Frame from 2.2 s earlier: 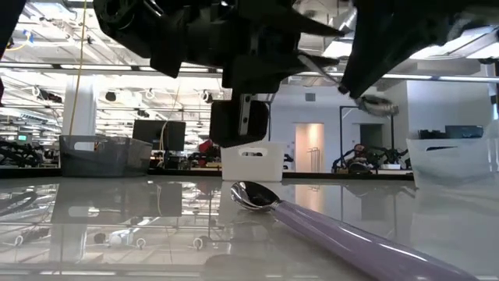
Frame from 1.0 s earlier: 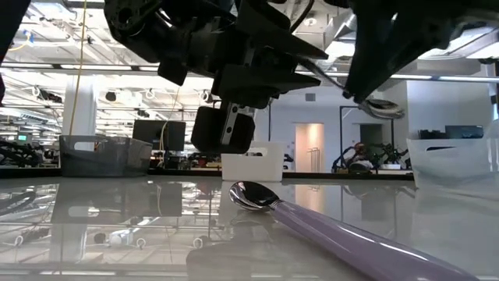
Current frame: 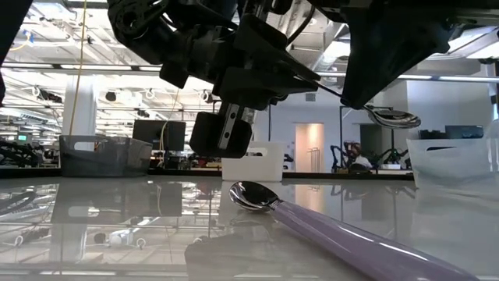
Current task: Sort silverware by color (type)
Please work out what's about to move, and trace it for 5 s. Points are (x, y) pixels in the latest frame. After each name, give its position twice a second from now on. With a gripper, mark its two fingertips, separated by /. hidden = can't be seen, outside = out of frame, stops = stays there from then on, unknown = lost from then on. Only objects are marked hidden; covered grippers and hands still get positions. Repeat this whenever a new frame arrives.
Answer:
silver spoon: (355, 98) (353, 107) (351, 116) (303, 93) (236, 72) (139, 89) (113, 115) (111, 140) hidden hidden hidden
robot's left gripper: (319, 77)/(319, 76) (321, 79)/(321, 79) (326, 95)/(326, 95) (307, 86)/(307, 86) (202, 58)/(202, 58) (108, 78)/(108, 78) (90, 102)/(90, 102) (99, 133)/(99, 133) (90, 131)/(93, 133) (97, 128)/(104, 130) (175, 103)/(179, 98)
robot's right gripper: (355, 105)/(350, 102) (358, 105)/(348, 101) (419, 114)/(376, 99) outside/(449, 53) (497, 104)/(445, 101) (434, 120)/(401, 118) (438, 113)/(402, 114) (443, 116)/(405, 116) (427, 118)/(395, 118) (421, 107)/(390, 111) (381, 3)/(356, 41)

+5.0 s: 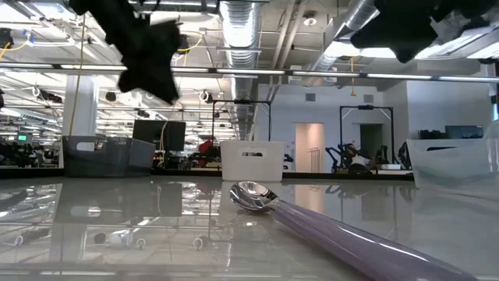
gray-handled utensil: hidden hidden hidden hidden hidden hidden (444, 30) (248, 47) (245, 108) (251, 127) hidden
robot's left gripper: (175, 103)/(179, 98) (214, 8)/outside (243, 48)/(240, 28) (247, 48)/(244, 28) (246, 52)/(245, 32) (245, 54)/(243, 34) (239, 68)/(236, 50) (192, 104)/(182, 87) (186, 122)/(173, 110) (163, 119)/(153, 111) (163, 118)/(153, 109)
robot's right gripper: (381, 3)/(356, 41) outside outside outside outside outside outside (252, 58)/(251, 57) (247, 114)/(247, 113) (249, 134)/(247, 131) (253, 138)/(247, 130)

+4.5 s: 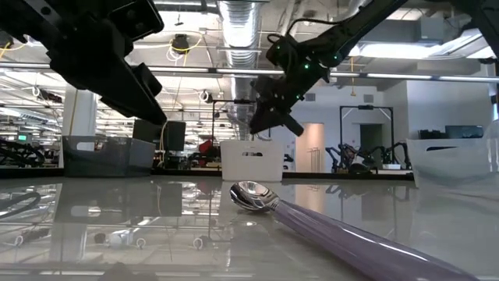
robot's left gripper: (163, 119)/(153, 111) (163, 118)/(153, 109) (163, 118)/(153, 110) (177, 113)/(173, 103) (172, 105)/(174, 85) outside outside outside outside outside outside
robot's right gripper: (249, 134)/(247, 131) (253, 138)/(247, 130) (260, 113)/(253, 104) (378, 55)/(357, 78) outside outside outside outside outside outside outside

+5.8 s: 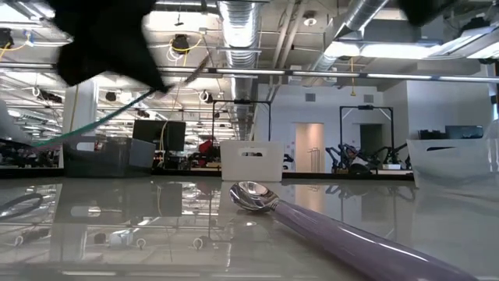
iridescent green and copper spoon: (131, 105) (243, 27) (245, 35) (259, 41) (335, 53) (436, 76) (462, 106) (471, 128) (466, 148) (464, 156) hidden
robot's left gripper: (166, 87)/(166, 87) (259, 0)/(259, 0) (256, 8)/(256, 8) (255, 11)/(255, 11) (245, 33)/(254, 19) (223, 52)/(231, 40) (222, 50)/(229, 38) (222, 51)/(229, 38) (221, 51)/(229, 39) (216, 51)/(223, 39) (217, 51)/(223, 38)
robot's right gripper: outside (250, 13)/(259, 45) (235, 44)/(249, 63) (240, 58)/(241, 59) (321, 59)/(321, 60) (493, 102)/(493, 102) outside outside outside outside (473, 143)/(473, 143)

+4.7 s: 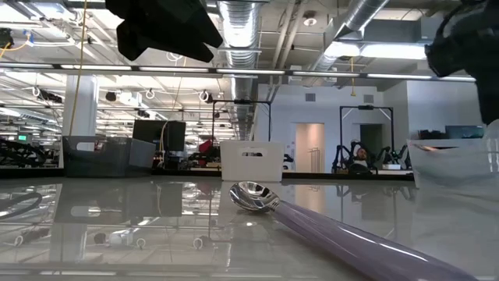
metal fork: hidden hidden hidden hidden hidden hidden (487, 209) (425, 114) (289, 92) (138, 95) (95, 116)
robot's left gripper: (216, 51)/(223, 39) (215, 51)/(221, 38) (213, 51)/(220, 39) outside outside outside (494, 234)/outside (480, 115)/(481, 116) (252, 51)/(252, 51) (134, 91)/(134, 91) (104, 120)/(104, 120)
robot's right gripper: (497, 123)/outside (474, 153)/(474, 153) (482, 158)/(482, 157) (449, 79)/(449, 79) (473, 53)/(472, 55) (496, 58)/(495, 60) (489, 61)/(488, 63) (489, 61)/(488, 63) (463, 61)/(463, 62) (454, 62)/(453, 63) (429, 71)/(429, 72)

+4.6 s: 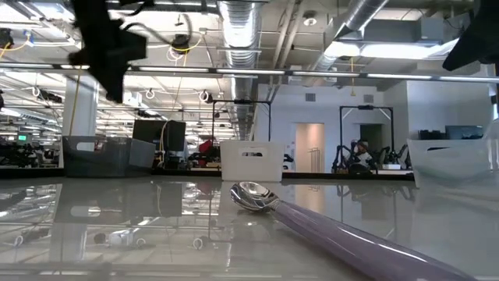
metal fork: (108, 95) (96, 119) (101, 132) hidden hidden hidden hidden hidden hidden hidden hidden
purple-handled spoon: (351, 240) (351, 240) (351, 240) (351, 240) (351, 240) (351, 240) (351, 240) (351, 240) (350, 239) (350, 236) (290, 193)
robot's left gripper: (122, 102)/(122, 102) (105, 127)/(105, 127) (115, 137)/(115, 137) (114, 135)/(118, 136) (137, 127)/(142, 124) (165, 94)/(161, 86) (229, 27)/(197, 10) (303, 190)/(276, 196) (299, 201)/(271, 206) (272, 227)/(259, 231) (252, 158)/(250, 158)
robot's right gripper: (449, 63)/(448, 65) (426, 71)/(426, 72) (425, 72)/(425, 73) (424, 72)/(424, 73) (423, 72)/(423, 73) (393, 4)/(392, 7) outside outside outside outside outside

